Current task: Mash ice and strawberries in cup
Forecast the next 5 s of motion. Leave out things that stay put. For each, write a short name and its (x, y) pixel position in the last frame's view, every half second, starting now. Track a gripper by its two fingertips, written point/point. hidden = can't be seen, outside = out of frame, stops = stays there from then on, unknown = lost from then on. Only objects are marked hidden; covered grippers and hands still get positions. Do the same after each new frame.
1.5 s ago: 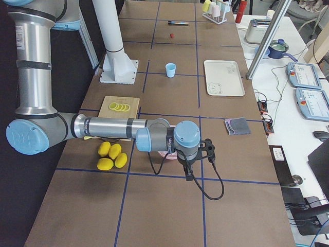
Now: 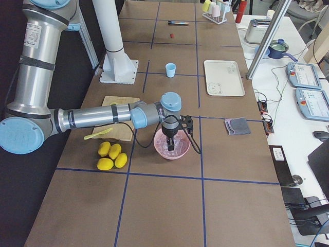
clear ice cube: (169, 149) (169, 149) (169, 149) (169, 149) (169, 149) (169, 149) (169, 149) (169, 149) (169, 148) (168, 147) (171, 135)
robot's right gripper: (169, 137)/(170, 150) (167, 138)/(168, 148) (166, 138)/(167, 147) (167, 139)/(168, 147) (167, 139)/(168, 147) (166, 140)/(167, 148) (165, 141)/(167, 149) (165, 142)/(167, 150) (165, 142)/(167, 149) (165, 144)/(166, 148) (165, 139)/(166, 143)

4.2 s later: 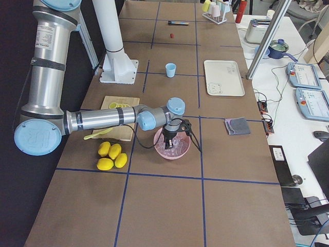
clear ice cube: (169, 148) (168, 146) (173, 127) (179, 106) (184, 86) (179, 77) (174, 69) (170, 64) (170, 65) hidden hidden
robot's right gripper: (165, 142)/(167, 149) (165, 143)/(166, 147) (165, 135)/(166, 138) (175, 113)/(176, 117) (181, 82)/(182, 85) (175, 64)/(175, 66) (172, 61)/(172, 63) (171, 62)/(170, 64) (171, 63)/(170, 65) (171, 60)/(170, 66) (174, 54)/(173, 62)

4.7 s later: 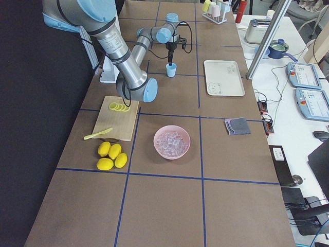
robot's right gripper: (171, 59)/(170, 65) (177, 53)/(175, 61) (180, 64)/(177, 74) (179, 81)/(178, 91) (179, 101)/(180, 112) (180, 115)/(181, 128) (180, 129)/(181, 142) (179, 135)/(179, 147) (177, 136)/(178, 146) (176, 136)/(176, 145) (175, 138)/(176, 147)

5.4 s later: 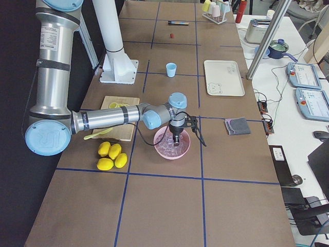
clear ice cube: (176, 145) (178, 144) (181, 130) (184, 109) (184, 90) (177, 78) (171, 65) (170, 63) (171, 63) (171, 63) hidden
robot's right gripper: (175, 139)/(176, 146) (176, 140)/(176, 145) (181, 131)/(181, 136) (187, 107)/(187, 111) (182, 83)/(182, 87) (171, 67)/(171, 70) (170, 62)/(170, 65) (170, 62)/(170, 64) (171, 61)/(171, 63) (171, 60)/(171, 64) (172, 57)/(172, 64)

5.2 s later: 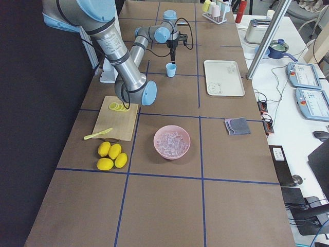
robot's right gripper: (174, 56)/(174, 64) (182, 62)/(182, 71) (187, 84)/(186, 95) (184, 107)/(184, 120) (178, 124)/(179, 138) (175, 132)/(176, 145) (172, 132)/(173, 145) (170, 134)/(171, 146) (169, 136)/(170, 146) stops

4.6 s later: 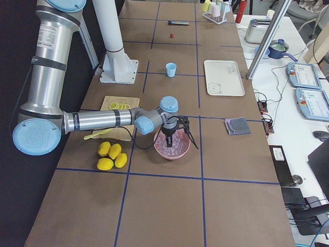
clear ice cube: (170, 146) (170, 143) (170, 138) (171, 124) (172, 101) (173, 78) (173, 64) (172, 64) (172, 63) hidden hidden
robot's right gripper: (168, 137)/(169, 146) (168, 139)/(169, 144) (169, 137)/(169, 141) (172, 121)/(172, 125) (180, 94)/(181, 98) (175, 71)/(176, 73) (173, 62)/(173, 64) (172, 62)/(172, 64) (172, 62)/(172, 64) (172, 60)/(171, 65) (172, 57)/(172, 64)

